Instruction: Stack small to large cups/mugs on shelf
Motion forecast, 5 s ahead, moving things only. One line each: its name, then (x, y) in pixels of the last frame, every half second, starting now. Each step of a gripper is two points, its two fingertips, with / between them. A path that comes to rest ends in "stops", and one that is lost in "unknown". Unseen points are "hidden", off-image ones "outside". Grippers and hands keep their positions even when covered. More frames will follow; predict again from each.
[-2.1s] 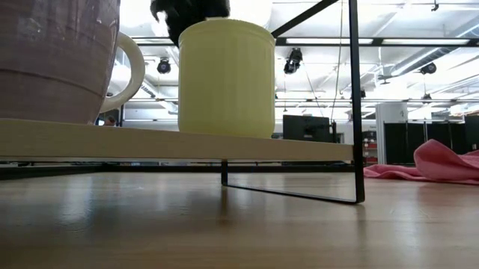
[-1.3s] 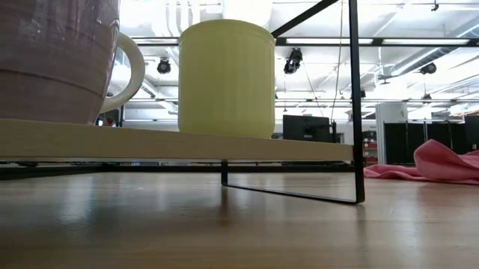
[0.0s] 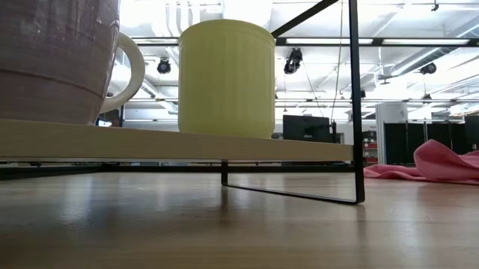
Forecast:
large purple mug with white handle: (46, 57) (46, 57) (46, 57) (48, 57) (56, 58) stops

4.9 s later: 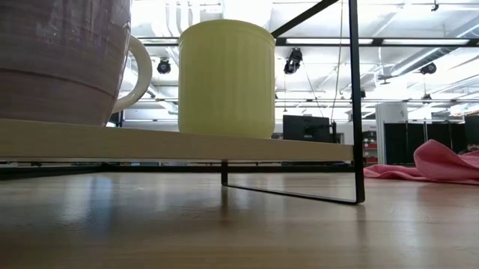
robot's right gripper: outside outside outside outside/(306, 2) outside/(306, 2) outside outside outside outside outside outside

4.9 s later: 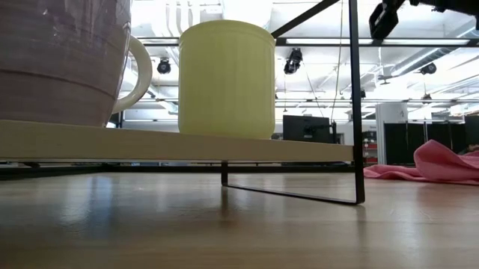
robot's left gripper: outside outside (60, 8)/(51, 0) (82, 5)/outside (93, 7)/(88, 1) (108, 43)/(103, 37) (109, 51)/(105, 45) (118, 56)/(115, 52) stops
robot's right gripper: outside outside outside outside outside outside outside outside outside outside (438, 4)/(429, 11)

